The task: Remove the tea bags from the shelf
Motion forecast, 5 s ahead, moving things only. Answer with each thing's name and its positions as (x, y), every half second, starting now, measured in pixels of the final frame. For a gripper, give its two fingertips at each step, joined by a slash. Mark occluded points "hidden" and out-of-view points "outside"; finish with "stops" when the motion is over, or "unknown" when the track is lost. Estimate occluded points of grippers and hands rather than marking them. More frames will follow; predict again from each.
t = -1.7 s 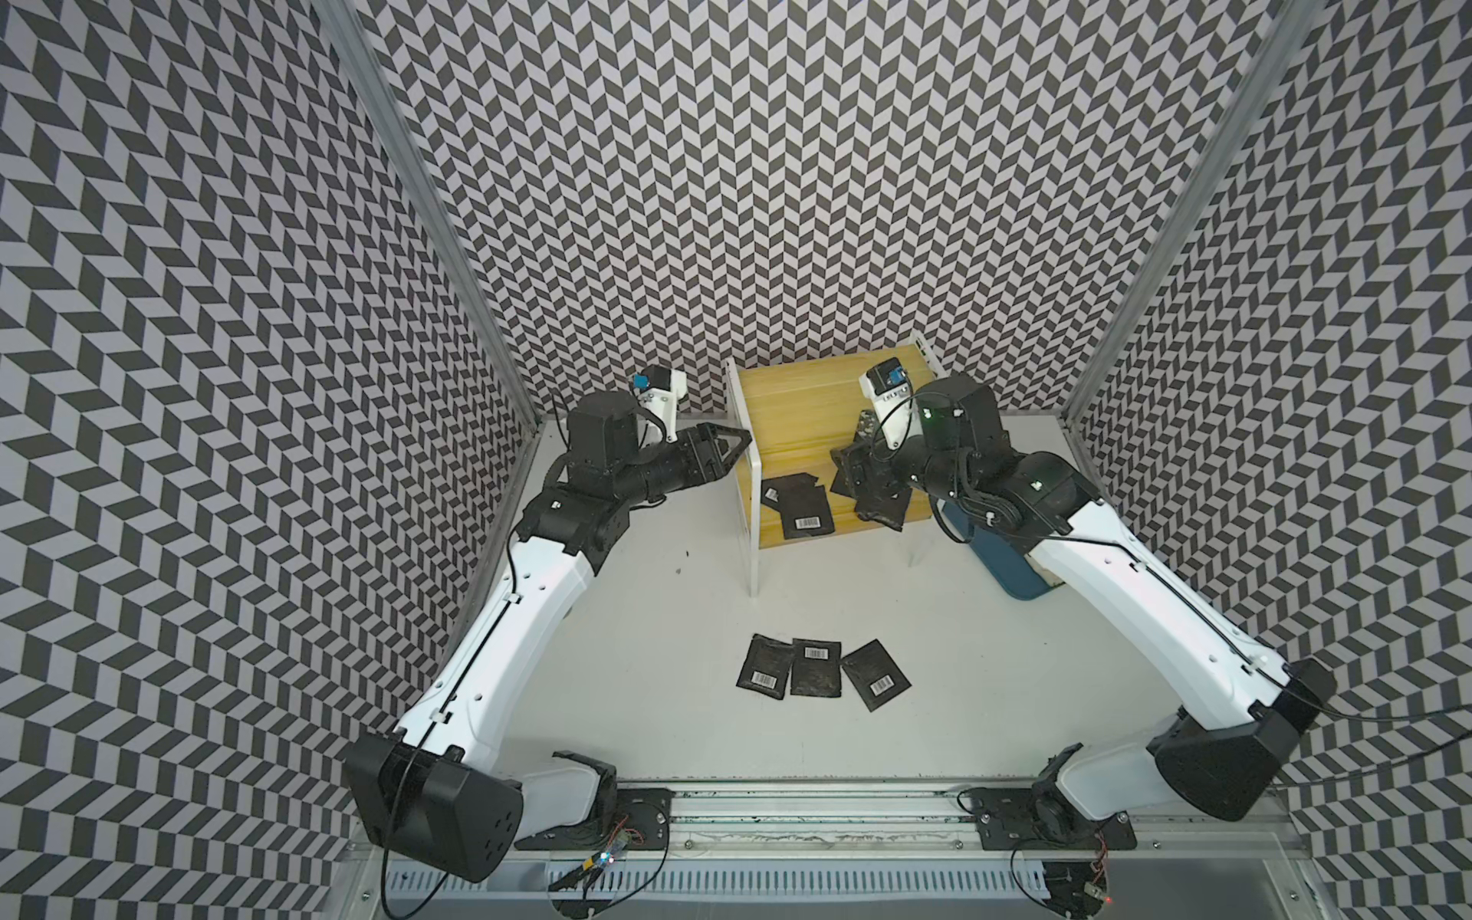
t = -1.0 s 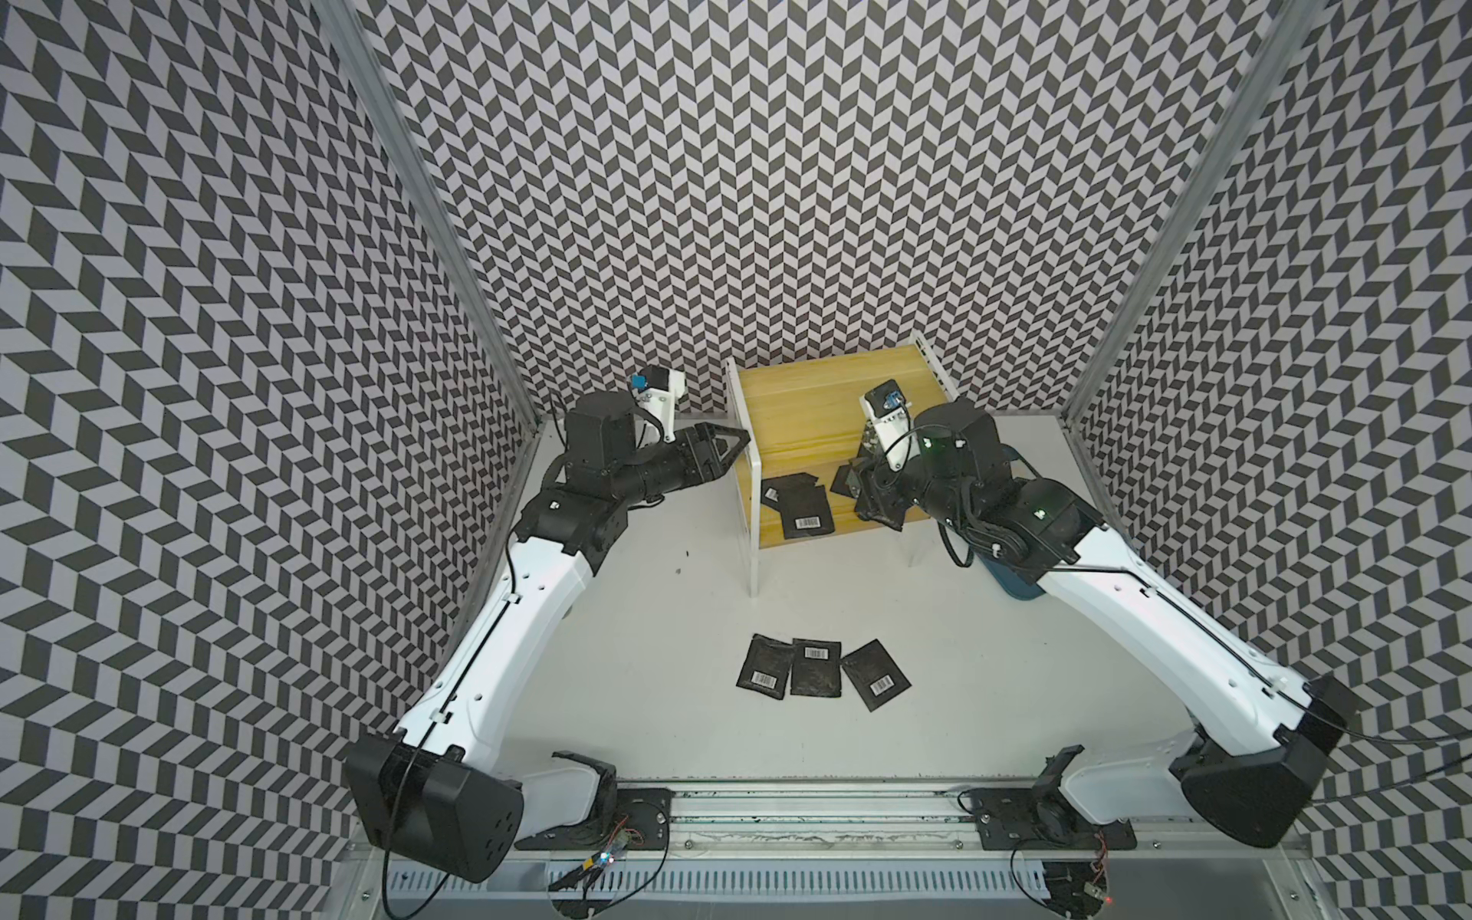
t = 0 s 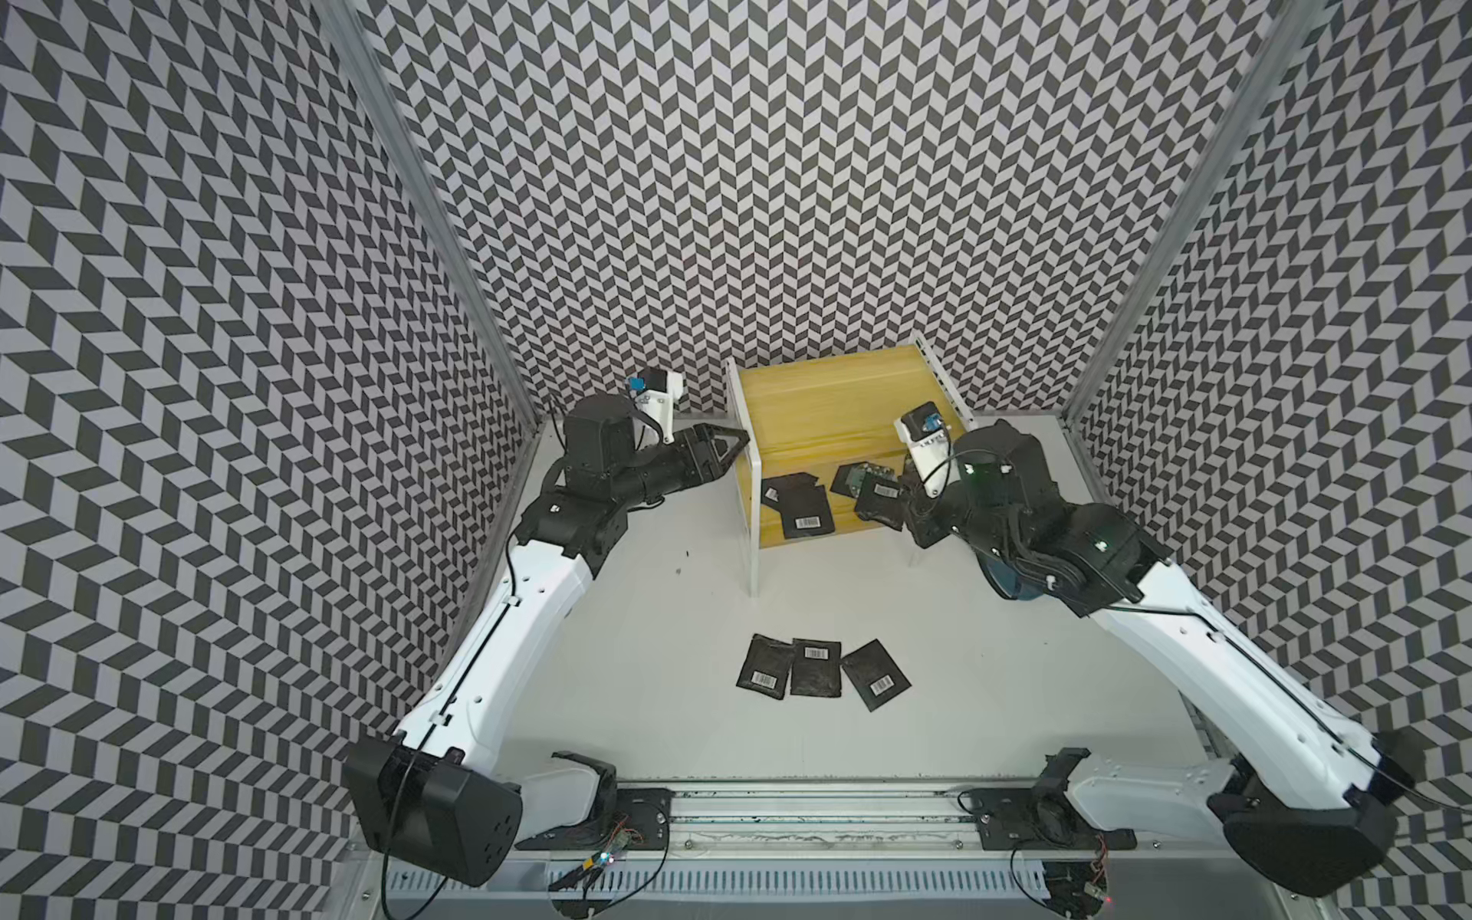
black tea bag: (913, 481) (920, 528) (927, 576) (927, 617) (926, 634) (925, 647) stops
robot's left gripper: (726, 444)/(747, 437) (726, 444)/(747, 436) (723, 446)/(748, 437) (716, 450)/(748, 438) (706, 448)/(738, 435) (703, 453)/(735, 441) (700, 464)/(731, 451) (698, 472)/(729, 459) (696, 479)/(726, 468) (701, 510)/(729, 507) (718, 543)/(755, 545)
robot's right gripper: (900, 479)/(906, 476) (931, 508)/(936, 506) (940, 576)/(943, 575) (938, 612)/(941, 612) (940, 633)/(943, 635) (946, 644)/(957, 652) (942, 645)/(961, 657) (941, 638)/(968, 653) (931, 607)/(959, 619) (911, 587)/(939, 594) (890, 568)/(918, 574)

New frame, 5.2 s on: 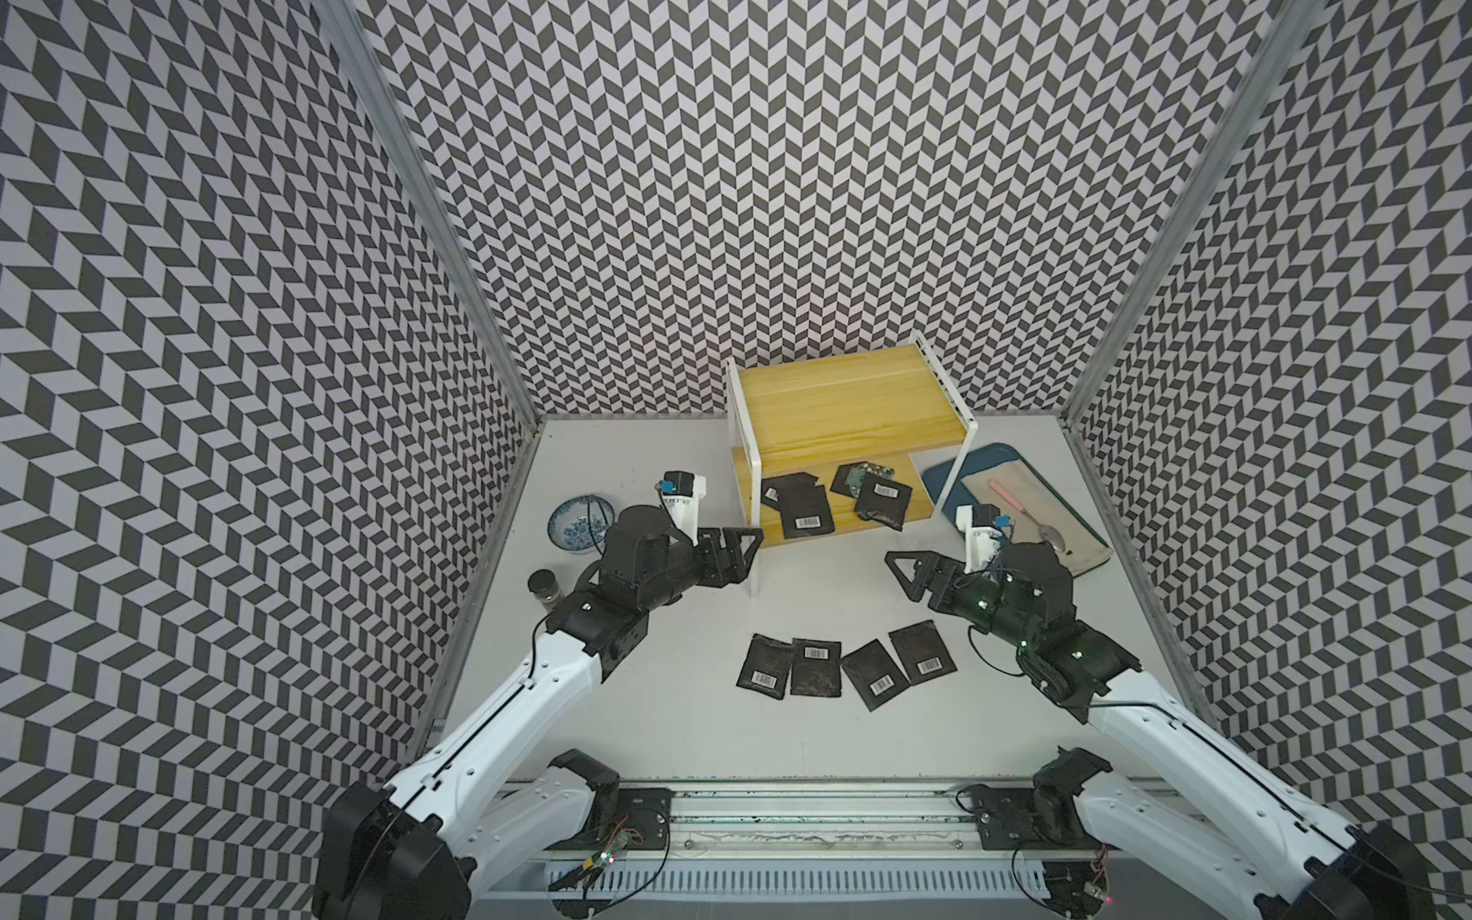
black tea bag: (883, 501) (883, 501) (876, 499) (876, 499) (876, 499) (876, 498) (879, 494) (883, 493) (886, 516) (888, 561) (890, 588)
robot's right gripper: (886, 557)/(914, 565) (893, 532)/(912, 548) (878, 530)/(891, 548) (879, 518)/(887, 537) (878, 510)/(884, 529) (879, 512)/(882, 526) (881, 519)/(882, 522) (888, 513)/(889, 514) (895, 540)/(896, 541) (898, 599)/(898, 600) (899, 612)/(900, 613)

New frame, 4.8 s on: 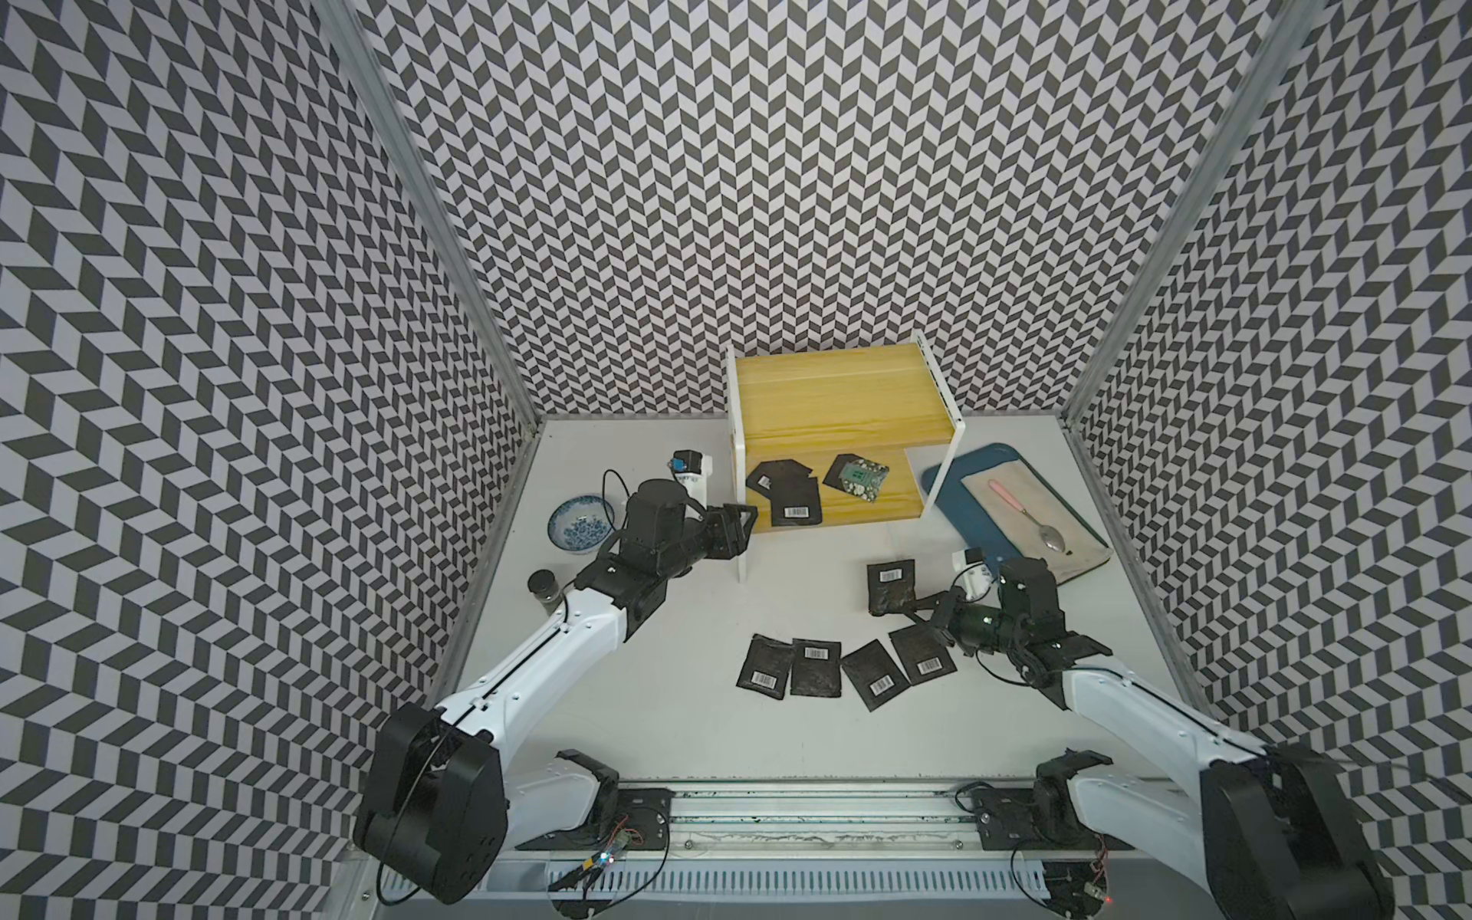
robot's left gripper: (723, 511)/(753, 510) (727, 511)/(753, 510) (728, 512)/(754, 511) (728, 512)/(754, 511) (728, 512)/(755, 511) (725, 496)/(756, 495) (714, 490)/(748, 491) (711, 479)/(747, 480) (718, 466)/(754, 467) stops
robot's right gripper: (902, 608)/(903, 609) (899, 609)/(900, 610) (900, 613)/(902, 615) (899, 600)/(908, 609) (906, 596)/(918, 606) (909, 573)/(926, 583) (871, 565)/(894, 570) (838, 552)/(860, 562) (818, 536)/(838, 554) (807, 517)/(822, 538) (801, 505)/(814, 528)

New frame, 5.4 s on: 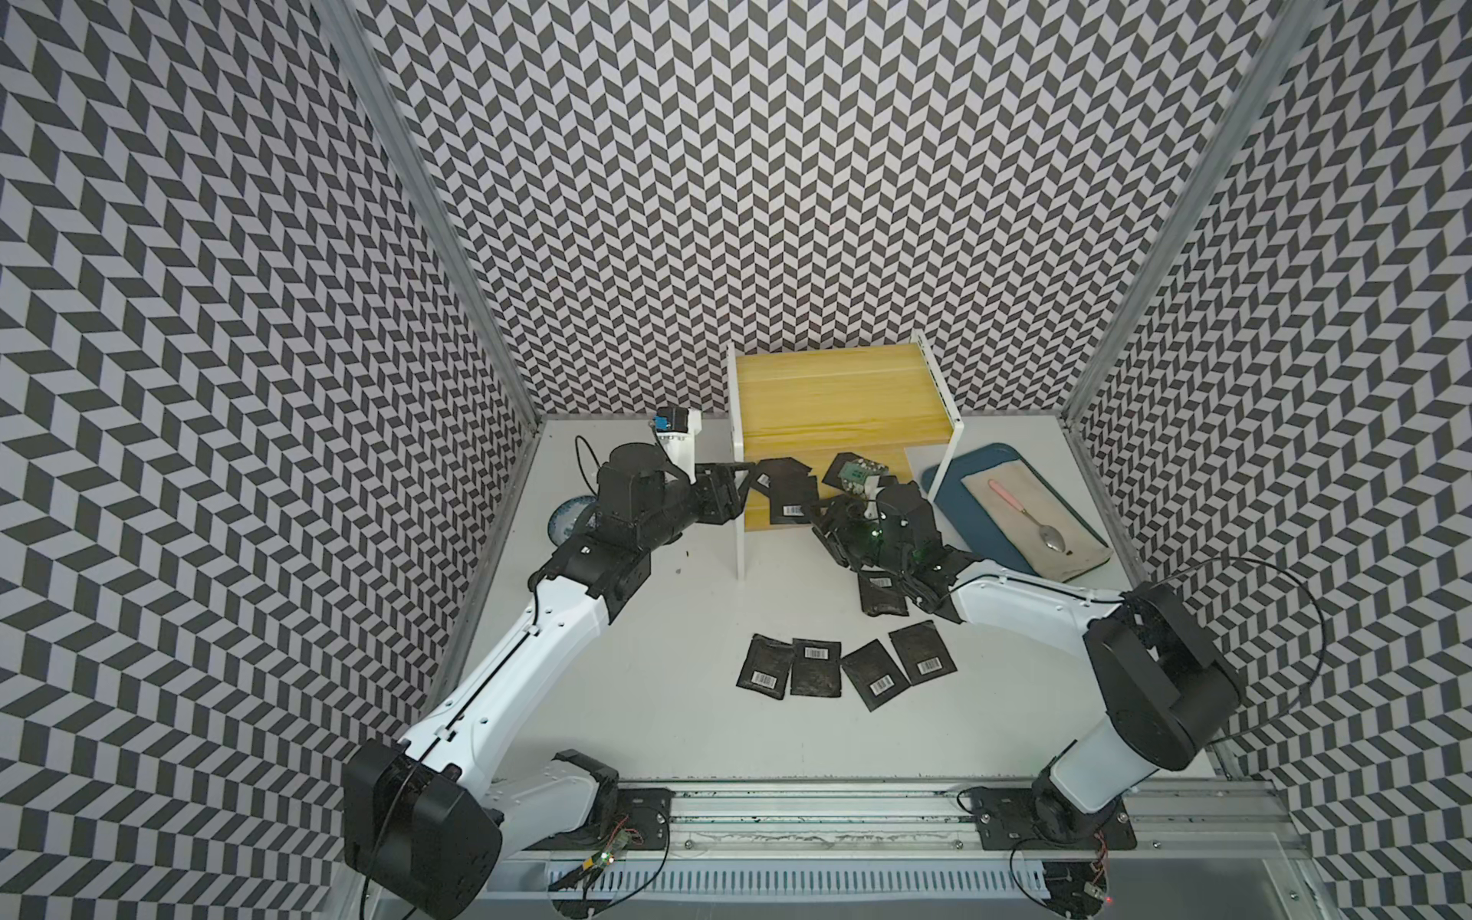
black tea bag: (794, 499) (796, 501) (807, 508) (827, 523) (843, 560) (837, 578) (830, 593) (826, 598) stops
robot's left gripper: (719, 466)/(753, 467) (718, 467)/(752, 467) (716, 470)/(749, 470) (713, 472)/(747, 472) (706, 480)/(739, 481) (702, 498)/(735, 498) (700, 504)/(733, 503) stops
robot's right gripper: (803, 505)/(814, 526) (809, 512)/(815, 525) (819, 521)/(820, 522) (837, 533)/(837, 534) (855, 574)/(856, 575) (848, 606)/(849, 608) (840, 608)/(841, 610) (834, 609)/(835, 611) (833, 605)/(837, 612) (834, 596)/(843, 608) (847, 594)/(857, 606)

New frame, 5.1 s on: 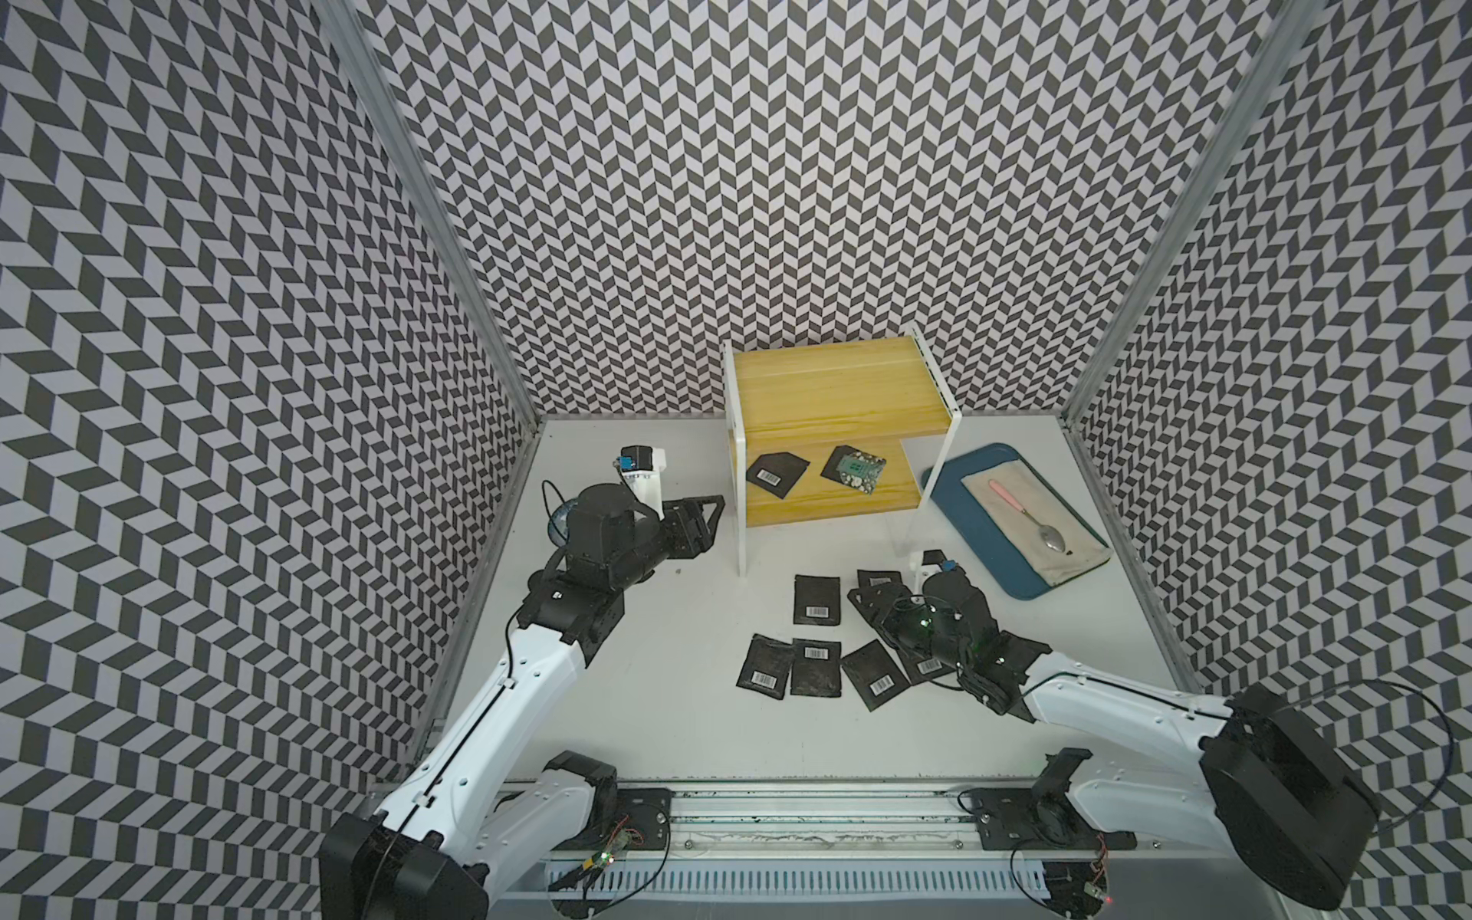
black tea bag: (777, 474) (777, 474) (777, 474) (777, 474) (777, 474) (777, 474) (774, 475) (754, 476) (736, 499) (741, 534) (741, 534)
robot's left gripper: (690, 504)/(723, 501) (686, 505)/(718, 500) (689, 496)/(718, 488) (706, 490)/(732, 478) (714, 492)/(741, 477) (732, 479)/(759, 462) (742, 479)/(770, 466) (722, 484)/(739, 475) (719, 495)/(724, 492) (702, 501)/(723, 488) (705, 538)/(729, 526)
robot's right gripper: (849, 593)/(860, 606) (868, 537)/(895, 548) (945, 459)/(985, 475) (954, 404)/(995, 420) (931, 402)/(962, 413) (929, 402)/(957, 412) stops

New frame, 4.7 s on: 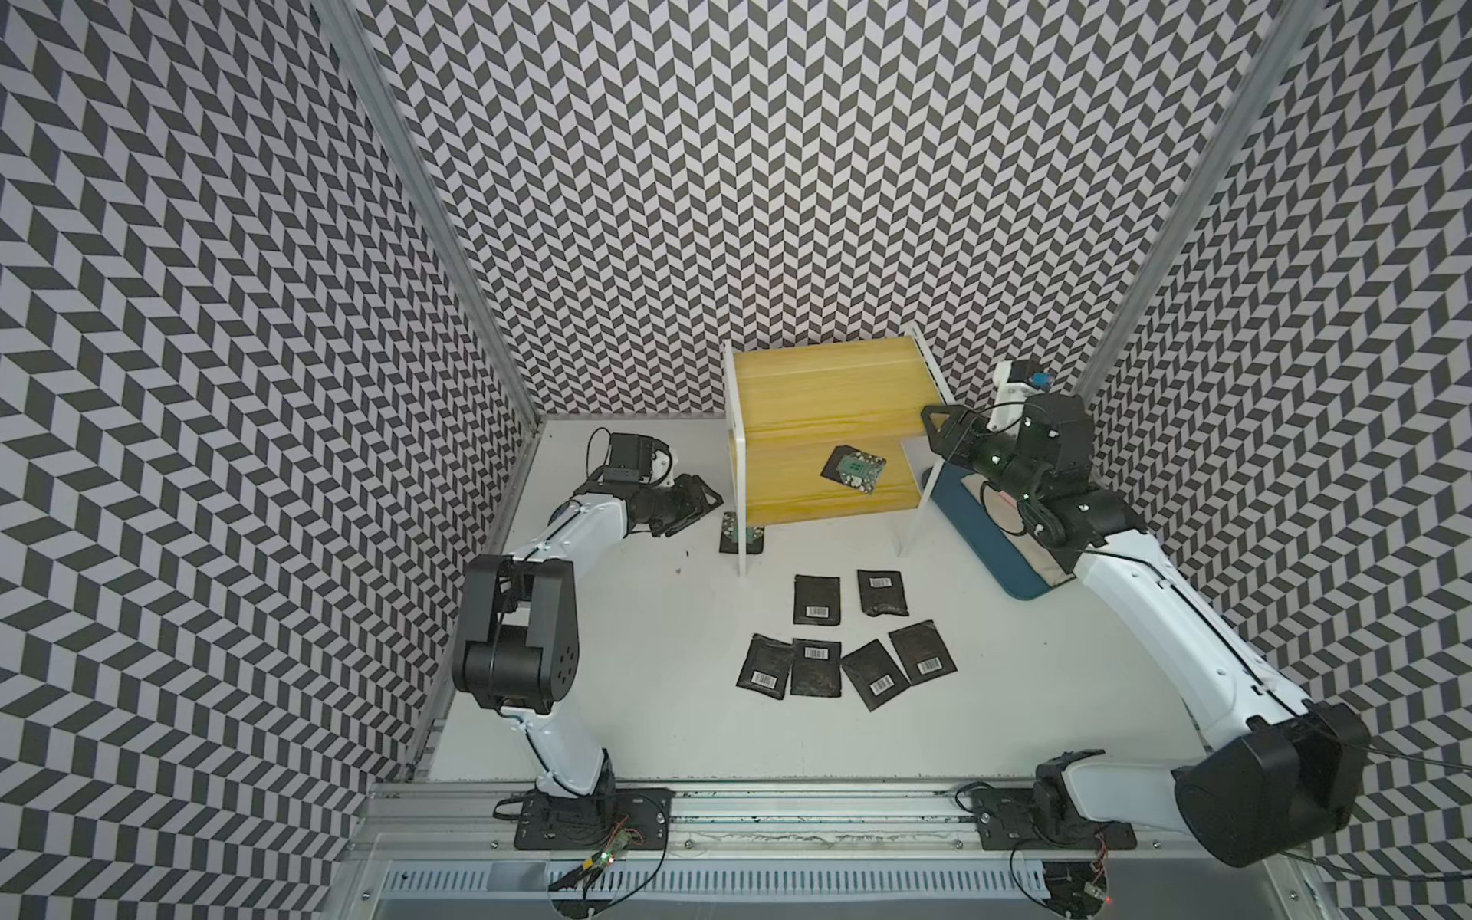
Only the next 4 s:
robot's left gripper: (702, 514)/(723, 501) (706, 543)/(731, 530) (720, 531)/(740, 522) (734, 526)/(734, 526) (728, 533)/(729, 533) (706, 544)/(716, 542) (702, 535)/(725, 526) (721, 530)/(732, 525) (725, 529)/(726, 528)

